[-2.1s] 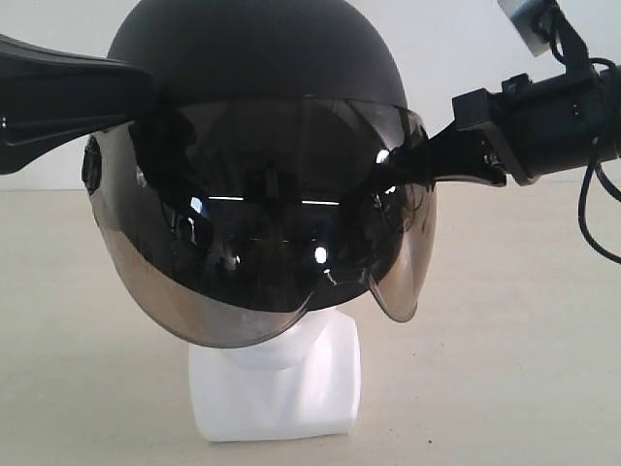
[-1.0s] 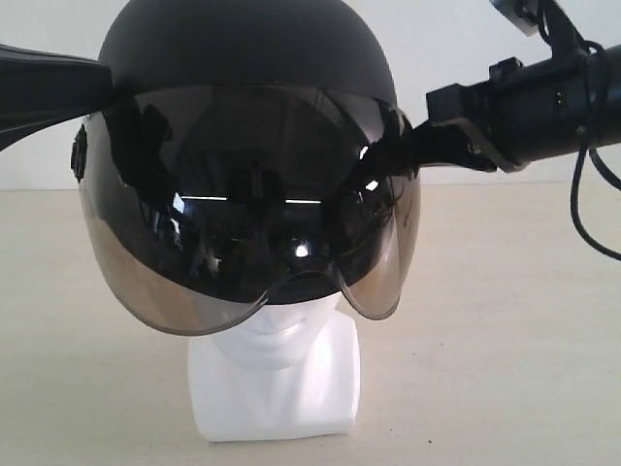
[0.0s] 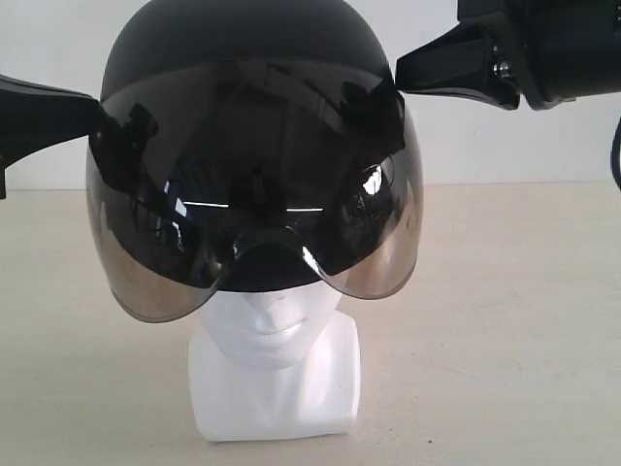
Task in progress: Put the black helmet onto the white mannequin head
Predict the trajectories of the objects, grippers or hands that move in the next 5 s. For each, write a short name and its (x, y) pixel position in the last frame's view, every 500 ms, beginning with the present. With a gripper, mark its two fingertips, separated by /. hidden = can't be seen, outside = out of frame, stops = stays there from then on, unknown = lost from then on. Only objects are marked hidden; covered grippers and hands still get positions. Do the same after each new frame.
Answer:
black helmet with tinted visor: (255, 151) (250, 156) (246, 163) (247, 164) (247, 164) (247, 164) (247, 164) (249, 165) (252, 166) (253, 170) (254, 176)
left gripper: (101, 117)/(99, 110) (100, 106)/(98, 97) (103, 99)/(100, 89) (105, 100)/(102, 90) outside outside (218, 3)/(213, 0) (228, 17)/(223, 8) (232, 16)/(227, 6) stops
right gripper: (396, 73)/(398, 82) (376, 86)/(379, 96) (356, 59)/(360, 70) (367, 1)/(371, 8) outside (217, 26)/(228, 42) outside (206, 19)/(215, 33) (196, 74)/(207, 90) (198, 122)/(212, 137) (204, 167)/(219, 182)

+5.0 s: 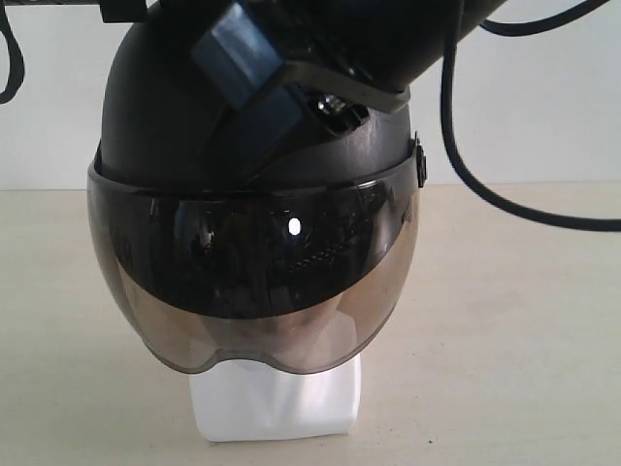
right gripper: (204, 167)/(219, 182) (207, 170)/(223, 184) (256, 252)/(272, 269) outside outside outside outside outside outside outside outside

